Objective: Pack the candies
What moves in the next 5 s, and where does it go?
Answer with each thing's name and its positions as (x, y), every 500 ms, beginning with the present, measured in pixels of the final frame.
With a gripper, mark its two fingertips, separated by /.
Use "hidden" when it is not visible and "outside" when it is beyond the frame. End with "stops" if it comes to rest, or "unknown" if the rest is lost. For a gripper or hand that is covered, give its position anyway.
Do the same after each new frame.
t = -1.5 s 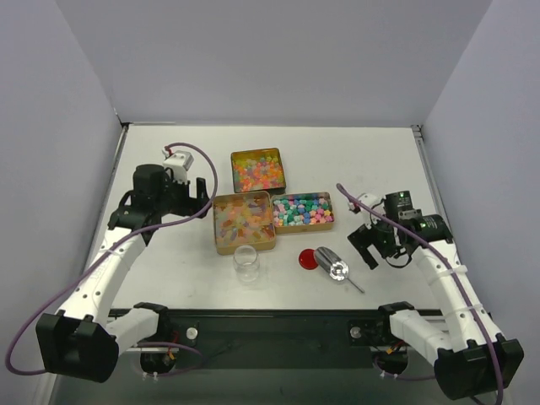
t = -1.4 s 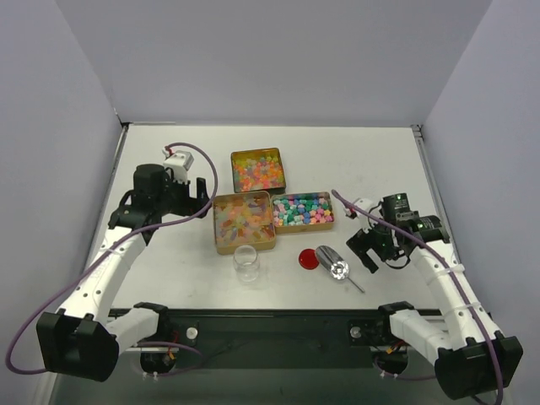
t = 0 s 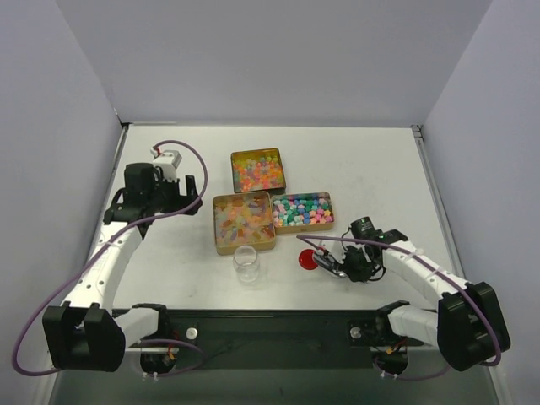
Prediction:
metal scoop: (333, 266) (324, 241) (315, 216) (308, 207) (308, 206) (304, 204) (297, 198) (290, 196) (288, 193) (286, 186) (293, 195)
robot's left gripper: (175, 199)/(201, 202) (222, 187)/(237, 192) (244, 188)/(256, 191) (244, 185)/(257, 188) (248, 181)/(260, 183) (256, 178)/(267, 181) (258, 180)/(270, 182) (261, 180)/(275, 180) (264, 180)/(278, 182) (266, 186)/(274, 186) (277, 189)/(278, 189)
robot's right gripper: (353, 280)/(353, 280) (354, 245)/(355, 243) (337, 223)/(337, 222) (331, 225)/(331, 223) (330, 225)/(331, 224) (326, 224)/(327, 223) (316, 216)/(317, 214) (312, 213)/(313, 212) (308, 208)/(309, 207) (311, 202)/(311, 200) (315, 206)/(316, 204)

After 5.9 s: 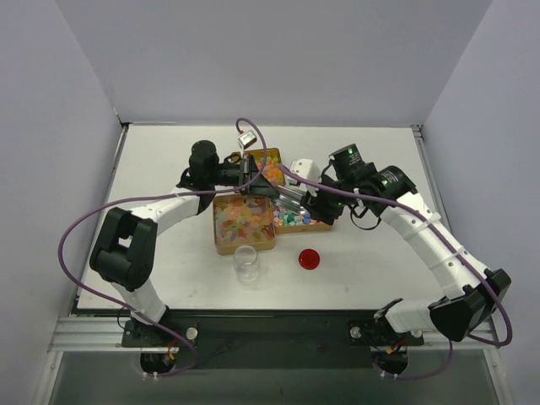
metal scoop: (293, 199) (293, 200) (293, 200) (292, 200) (290, 201) (296, 201) (318, 200) (329, 196) (326, 199) (324, 204) (320, 210)
robot's left gripper: (280, 193)/(280, 193) (280, 194)/(280, 194) (277, 194)/(277, 194) (276, 193)/(276, 193) (276, 194)/(276, 194) (249, 174)/(255, 168) (201, 189)/(215, 182) (195, 202)/(209, 193) (192, 203)/(205, 194) (192, 207)/(205, 197) (192, 208)/(205, 198)
robot's right gripper: (313, 217)/(316, 207) (315, 216)/(319, 205) (322, 215)/(327, 204) (317, 215)/(319, 208) (315, 214)/(316, 211) (326, 208)/(326, 206) (344, 194)/(344, 192) (349, 186)/(348, 184) (343, 192)/(342, 190) (341, 197)/(340, 195) (343, 205)/(342, 203)

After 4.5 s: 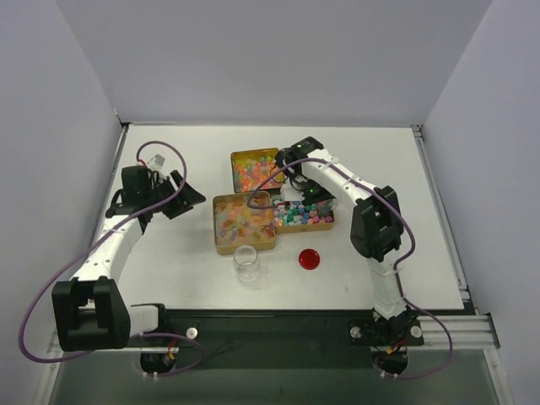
metal scoop: (324, 204) (320, 211) (312, 214) (297, 215) (292, 214) (293, 212) (291, 201) (276, 197) (265, 222) (265, 244) (265, 250)
robot's left gripper: (192, 207)/(205, 197) (191, 208)/(205, 198) (191, 209)/(204, 199) (190, 209)/(203, 200) (187, 203)/(201, 195) (187, 205)/(201, 198) (184, 202)/(199, 198) (183, 193)/(197, 187) (178, 201)/(193, 195) (173, 202)/(188, 196) (172, 208)/(188, 201)
robot's right gripper: (341, 197)/(340, 196) (343, 206)/(342, 204) (333, 211)/(333, 209) (318, 216)/(318, 214) (314, 224)/(314, 223) (312, 224)/(312, 223) (314, 216)/(314, 215) (296, 209)/(296, 207) (293, 228)/(293, 226) (301, 241)/(300, 239) (303, 235)/(302, 233)

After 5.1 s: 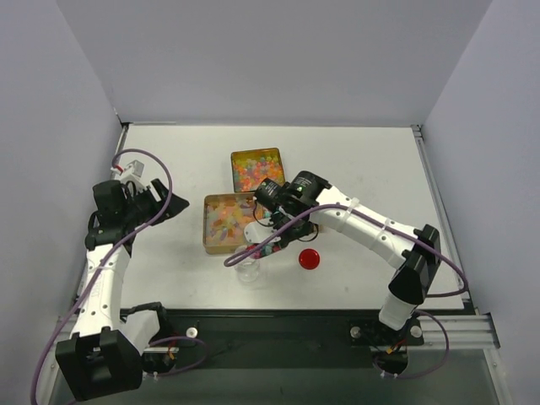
metal scoop: (264, 249) (261, 246) (256, 247) (250, 251) (248, 254) (246, 255) (242, 236) (236, 207) (232, 186) (244, 179) (252, 190)
robot's left gripper: (172, 208)/(188, 202) (172, 208)/(187, 201) (173, 204)/(188, 197) (173, 204)/(188, 197) (173, 203)/(188, 196) (173, 203)/(188, 196) (178, 203)/(191, 196) (213, 189)/(222, 185) (221, 190)/(231, 184) (203, 176)/(213, 170) (195, 187)/(197, 185)
robot's right gripper: (303, 234)/(302, 232) (300, 228)/(299, 226) (295, 225)/(294, 224) (291, 221)/(289, 219) (291, 216)/(290, 215) (290, 215)/(289, 213) (290, 204)/(289, 202) (284, 185)/(284, 183) (267, 186)/(267, 184) (269, 180)/(269, 178) (274, 188)/(274, 187)

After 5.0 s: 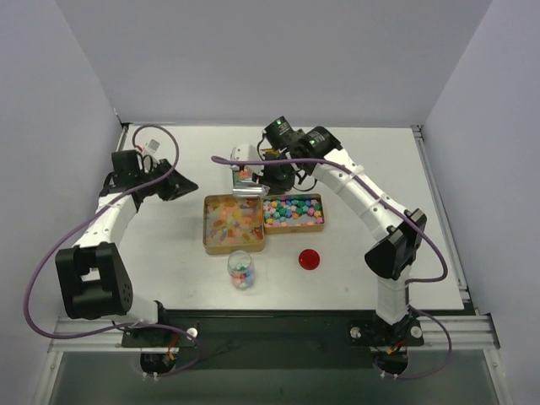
metal scoop: (251, 190) (258, 202) (265, 204) (271, 205) (269, 207) (267, 208) (263, 215) (262, 221) (258, 232) (249, 221) (245, 205)
gold tin of pale gummy candies: (234, 223) (237, 223) (247, 224) (255, 224) (256, 224) (256, 224) (256, 224) (255, 226) (255, 231) stops
gold tin of opaque multicoloured candies: (293, 213) (295, 212) (303, 210) (308, 209) stops
robot's left gripper: (195, 187)/(197, 185) (199, 237)/(199, 237) (222, 229)/(222, 229) (214, 222)/(218, 218) (205, 219)/(208, 214) (204, 221)/(207, 216) (204, 222)/(207, 217) (203, 222)/(206, 217) (202, 225)/(205, 219) (207, 219)/(210, 213) (229, 210)/(233, 204)
robot's right gripper: (274, 188)/(274, 187) (279, 194)/(278, 193) (292, 186)/(291, 185) (291, 182)/(290, 180) (285, 183)/(283, 182) (286, 185)/(284, 184) (282, 194)/(281, 193) (285, 196)/(284, 195) (275, 217)/(274, 216) (279, 204)/(278, 203) (275, 191)/(274, 189)

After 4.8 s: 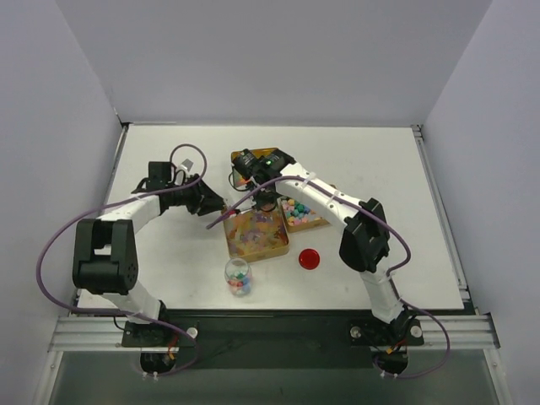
metal scoop: (245, 208) (246, 202) (251, 200) (256, 201) (256, 202) (256, 202) (257, 202) (260, 199) (265, 203) (271, 215) (272, 227)
robot's left gripper: (223, 208)/(227, 202) (232, 209)/(236, 204) (237, 201)/(237, 200) (241, 204)/(241, 203) (243, 206)/(244, 205) (246, 202)/(246, 201) (247, 198)/(247, 197) (247, 198)/(247, 197) (244, 200)/(244, 192) (204, 201)/(209, 192) (199, 241)/(201, 238)
robot's right gripper: (278, 193)/(277, 191) (270, 194)/(269, 192) (276, 205)/(277, 203) (277, 206)/(277, 205) (279, 211)/(279, 210) (280, 210)/(280, 208) (276, 213)/(278, 205) (284, 205)/(285, 203) (289, 205)/(289, 204) (298, 215)/(298, 213) (294, 211)/(293, 210)

